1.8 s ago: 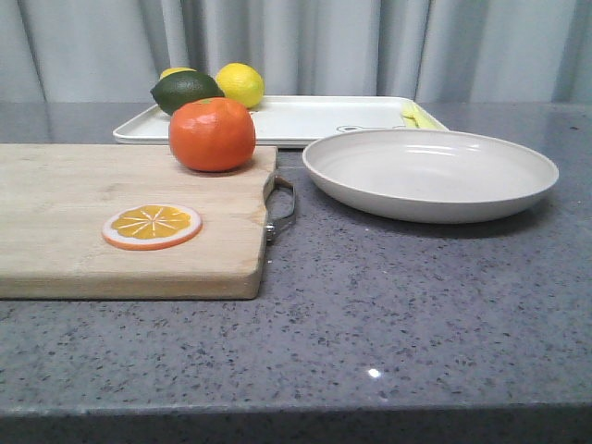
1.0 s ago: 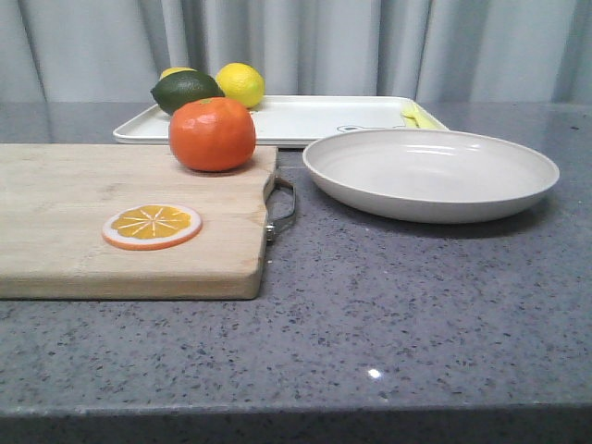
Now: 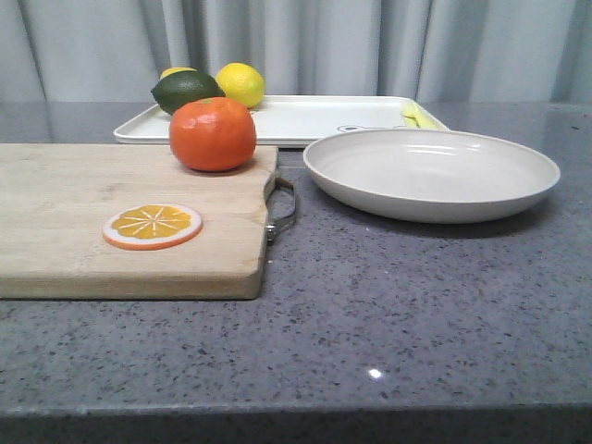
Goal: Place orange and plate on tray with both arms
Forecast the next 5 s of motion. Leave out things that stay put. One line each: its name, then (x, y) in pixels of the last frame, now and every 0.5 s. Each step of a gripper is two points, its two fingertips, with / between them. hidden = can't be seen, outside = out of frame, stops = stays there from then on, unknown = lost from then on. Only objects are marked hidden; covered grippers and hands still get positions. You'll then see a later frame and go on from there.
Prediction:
whole orange: (212, 134) (212, 134) (212, 134) (212, 134) (212, 134) (212, 134) (212, 134) (214, 133) (250, 100) (349, 81) (397, 128)
robot's left gripper: outside outside outside outside (125, 47)/(185, 50) (205, 59)/(261, 62) (218, 127)/(270, 137) (221, 129)/(259, 139) (245, 81)/(283, 84) (356, 73)/(401, 78) (414, 118)/(462, 126)

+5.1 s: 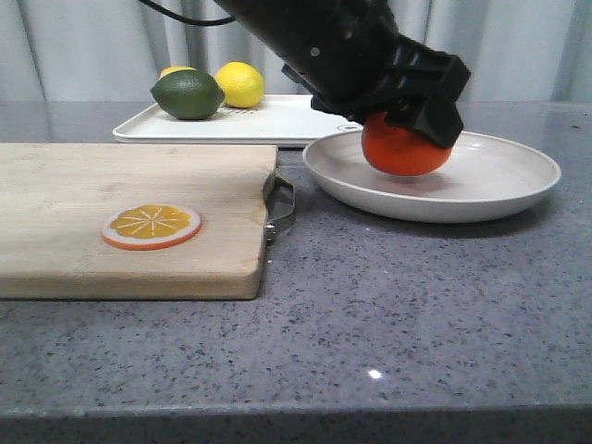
whole orange: (407, 138) (410, 152) (413, 154) (413, 154) (413, 154) (413, 154) (413, 154) (413, 154) (413, 154) (413, 154) (408, 154)
robot's left gripper: (415, 131)/(462, 139) (416, 146)/(467, 156) (410, 138)/(476, 151) outside outside outside outside stops
robot's right gripper: outside outside outside outside outside outside outside (531, 84)/outside (509, 138)/(589, 157) (480, 169)/(556, 186) (492, 172)/(542, 183)

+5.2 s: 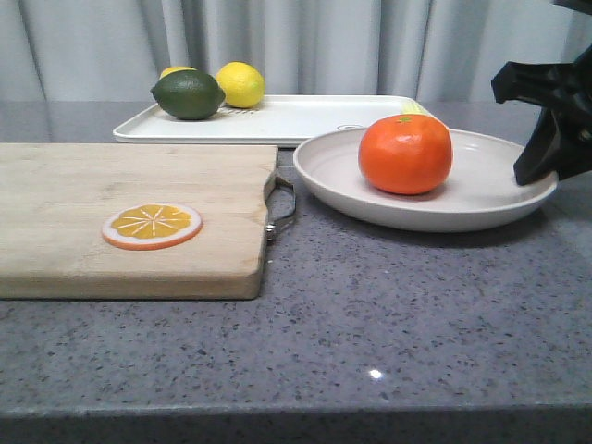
whole orange: (405, 154) (380, 116) (332, 15) (296, 67) (286, 92) (287, 93) (283, 98) stops
round off-white plate: (426, 179) (403, 138) (351, 33) (311, 83) (299, 107) (301, 108) (300, 115) stops
robot's right gripper: (508, 176)/(526, 180) (506, 137)/(511, 139) (435, 25)/(439, 27) (372, 77)/(375, 78) (358, 105)/(361, 107) (360, 105)/(363, 107) (349, 103)/(369, 113) (369, 32)/(401, 46) outside outside outside

